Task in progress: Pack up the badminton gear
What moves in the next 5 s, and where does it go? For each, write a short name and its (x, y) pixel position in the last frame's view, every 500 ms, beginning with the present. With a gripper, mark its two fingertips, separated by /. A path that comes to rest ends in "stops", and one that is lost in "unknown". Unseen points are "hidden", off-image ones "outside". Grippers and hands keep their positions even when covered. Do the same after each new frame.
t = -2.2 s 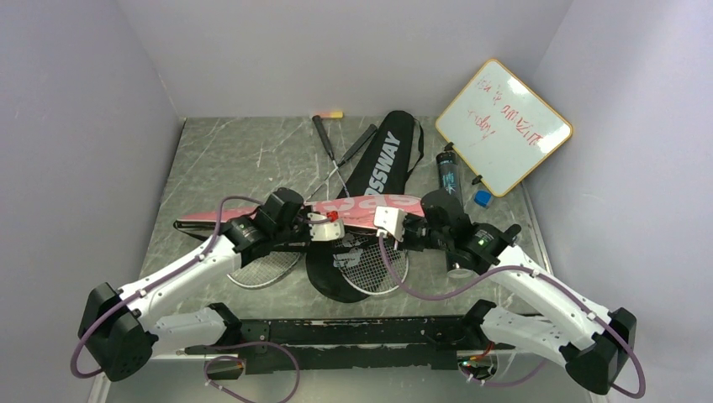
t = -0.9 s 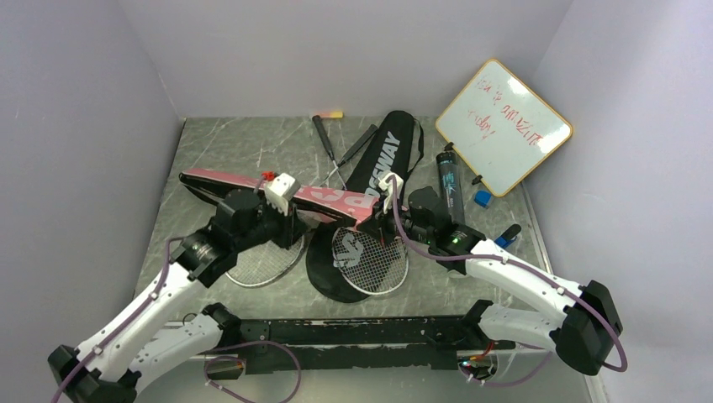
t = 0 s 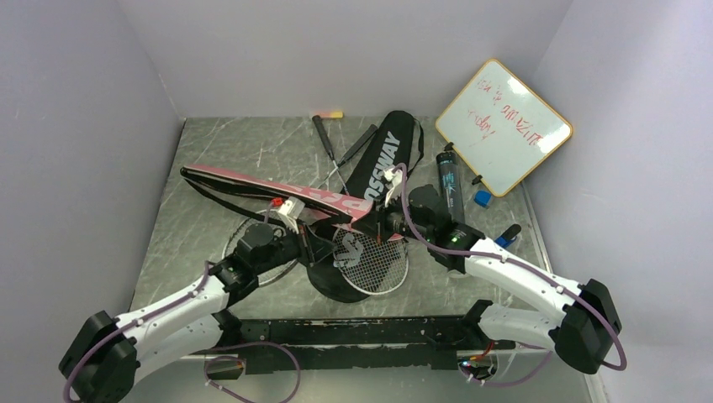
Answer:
pink racket bag: (306, 200) (306, 199) (306, 197) (308, 197) (310, 196) (318, 197) (331, 197) (360, 181) (388, 166) (368, 187) (354, 200)
badminton racket: (354, 217) (354, 217) (354, 217) (354, 217) (354, 217) (354, 217) (354, 217) (354, 217) (354, 217) (342, 224) (333, 227)
badminton racket: (297, 215) (297, 215) (297, 215) (297, 215) (297, 215) (297, 215) (297, 215) (297, 212) (297, 209) (272, 226) (255, 236)
robot's left gripper: (336, 245)/(336, 245) (337, 233)/(338, 233) (339, 213)/(344, 214) (341, 213)/(345, 214) (341, 212)/(341, 212) (319, 202)/(319, 202) (300, 197)/(300, 197) (288, 196)/(288, 196) (299, 196)/(310, 198) (319, 187)/(336, 192) (317, 180)/(333, 182)
robot's right gripper: (354, 223)/(354, 223) (352, 222)/(352, 222) (352, 218)/(353, 218) (353, 217)/(353, 217) (353, 216)/(354, 216) (359, 217)/(359, 217) (394, 213)/(395, 212) (450, 200)/(451, 199) (448, 201)/(449, 201) (419, 217)/(420, 217) (415, 227)/(416, 227)

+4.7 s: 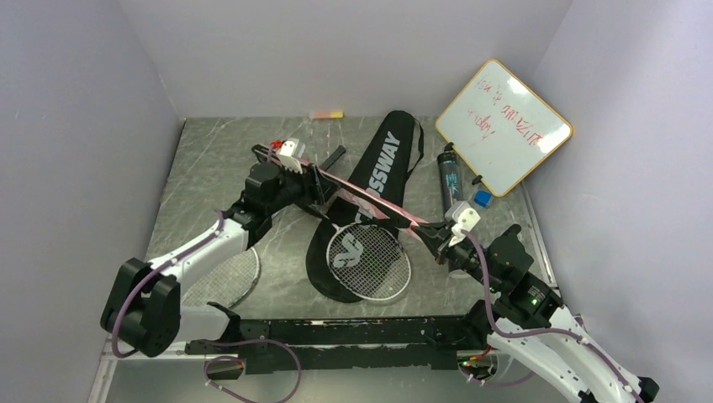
pink racket bag: (356, 198) (354, 200) (354, 200) (354, 200) (376, 212) (398, 217) (394, 214) (368, 215) (368, 238) (368, 254) (368, 256)
robot's left gripper: (323, 180)/(339, 185) (311, 179)/(326, 181) (317, 184)/(319, 185) (313, 183)/(313, 183) (304, 181)/(304, 181) (297, 175)/(297, 175) (283, 169)/(283, 169) (260, 178)/(260, 178) (260, 180)/(260, 180) (261, 181)/(261, 181) (260, 188)/(260, 188)
robot's right gripper: (414, 224)/(415, 223) (415, 228)/(415, 227) (415, 229)/(415, 228) (417, 226)/(418, 226) (444, 216)/(444, 216) (482, 208)/(483, 208) (500, 199)/(501, 199) (447, 201)/(448, 200) (390, 230)/(409, 191) (315, 264)/(329, 228) (292, 262)/(310, 234)

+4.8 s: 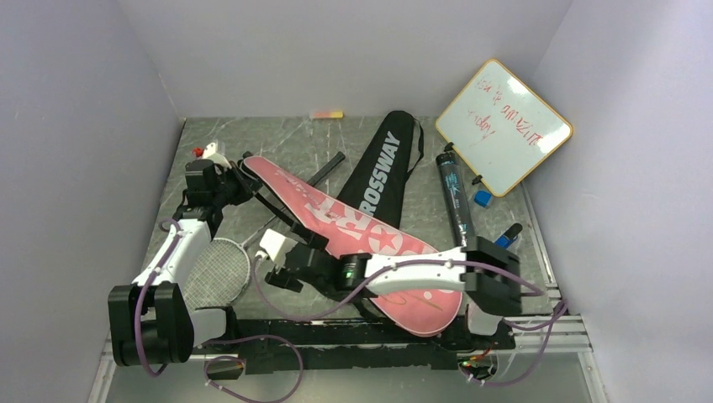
pink racket bag: (368, 255) (368, 257) (366, 257) (375, 260) (379, 263) (395, 247) (412, 225) (415, 235) (420, 234) (416, 238) (413, 245)
badminton racket: (255, 236) (255, 236) (255, 236) (255, 236) (255, 236) (255, 236) (255, 236) (255, 236) (255, 236) (255, 236) (269, 225)
robot's left gripper: (261, 184)/(261, 184) (259, 190)/(259, 190) (254, 192)/(254, 192) (252, 195)/(252, 195) (237, 197)/(237, 197) (212, 172)/(244, 166) (232, 177)/(260, 171) (270, 202)/(294, 196) (291, 222)/(317, 217) (308, 222)/(330, 219) (324, 218)/(324, 218)
robot's right gripper: (286, 268)/(303, 236) (295, 252)/(314, 226) (314, 237)/(314, 236) (321, 237)/(322, 237) (328, 242)/(329, 242) (336, 229)/(337, 229) (382, 180)/(382, 179) (414, 164)/(414, 164) (431, 162)/(431, 162) (423, 168)/(423, 168) (422, 177)/(422, 177)

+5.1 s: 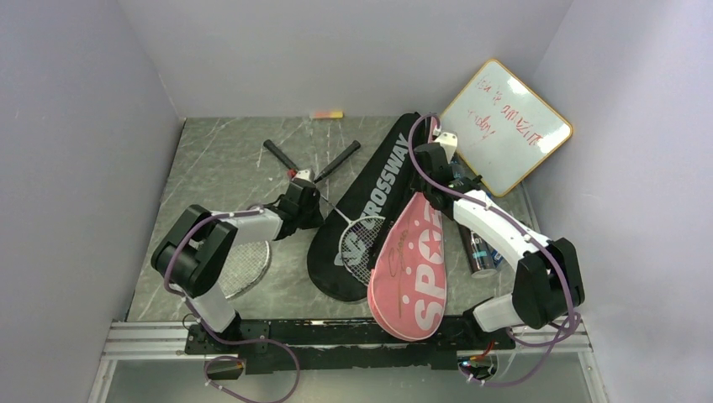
pink racket bag: (412, 246) (412, 246) (412, 247) (411, 249) (408, 250) (404, 252) (404, 252) (409, 249) (429, 235) (434, 227) (435, 225)
black Crossway racket bag: (369, 216) (371, 218) (370, 218) (359, 218) (338, 219) (317, 219) stops
badminton racket: (346, 218) (347, 218) (348, 218) (345, 219) (338, 222) (331, 224) (331, 224) (330, 223) (326, 219) (316, 217) (314, 217)
robot's left gripper: (322, 219)/(322, 219) (311, 225)/(328, 225) (318, 236)/(330, 238) (287, 238)/(287, 238) (255, 244)/(276, 234) (300, 243)/(321, 242) (309, 259)/(326, 260) (314, 255)/(324, 255) (313, 245)/(313, 245) (296, 225)/(296, 225) (277, 225)/(281, 225)
robot's right gripper: (422, 177)/(422, 177) (426, 177)/(427, 177) (428, 177)/(429, 178) (424, 178)/(425, 178) (397, 172)/(427, 175) (349, 213)/(373, 210) (341, 278)/(362, 271) (352, 300)/(368, 292) (391, 272)/(405, 268) (372, 253)/(404, 245) (320, 239)/(342, 228)

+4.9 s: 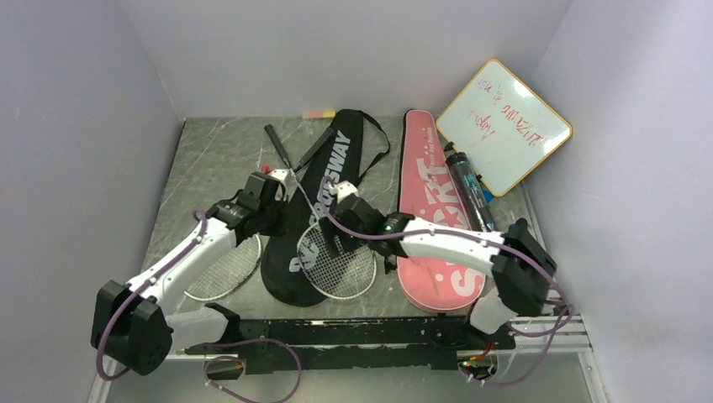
badminton racket: (314, 217) (314, 217) (314, 217) (338, 213) (361, 209) (321, 205) (384, 207) (402, 222) (422, 233) (426, 236) (420, 237)
badminton racket: (258, 219) (258, 219) (258, 219) (272, 205) (298, 193) (251, 194) (176, 232) stops
robot's left gripper: (282, 228)/(286, 229) (268, 219)/(276, 220) (266, 218)/(275, 218) (268, 218)/(277, 218) (272, 221)/(281, 221) (274, 223)/(283, 224) (274, 225)/(285, 226) (292, 238)/(313, 243) (327, 224)/(348, 232) (346, 221)/(358, 226) (337, 232)/(337, 232)
robot's right gripper: (328, 245)/(352, 234) (297, 219)/(315, 208) (303, 212)/(316, 205) (333, 203)/(334, 202) (367, 192)/(368, 192) (294, 190)/(295, 190) (384, 189)/(385, 189) (404, 205)/(404, 206) (423, 217)/(424, 217) stops

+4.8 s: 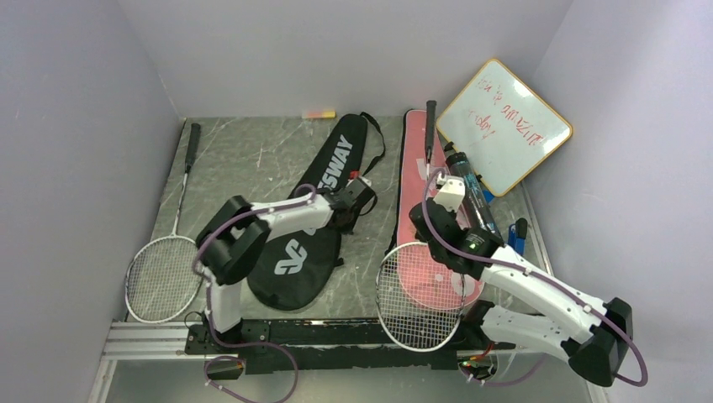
black Crossway racket bag: (312, 223) (312, 235) (319, 224) (316, 223) (315, 225) (313, 223) (311, 218) (313, 222) (320, 232) (325, 242) (322, 252)
badminton racket: (424, 235) (411, 243) (398, 247) (396, 212) (413, 203) (429, 199) (439, 197) (431, 192) (411, 197) (387, 210) (377, 224)
robot's left gripper: (342, 228)/(342, 228) (340, 240)/(340, 240) (345, 220)/(345, 220) (345, 223)/(345, 223) (344, 229)/(344, 229) (342, 230)/(342, 230) (329, 216)/(329, 216) (335, 222)/(335, 222) (351, 235)/(351, 235) (350, 238)/(350, 238) (353, 252)/(353, 252)
robot's right gripper: (426, 219)/(427, 219) (417, 222)/(418, 223) (404, 227)/(404, 227) (404, 194)/(405, 194) (438, 197)/(438, 198) (440, 191)/(440, 192) (450, 194)/(450, 194) (443, 187)/(443, 188) (420, 192)/(421, 193) (387, 205)/(387, 205) (381, 218)/(381, 219)

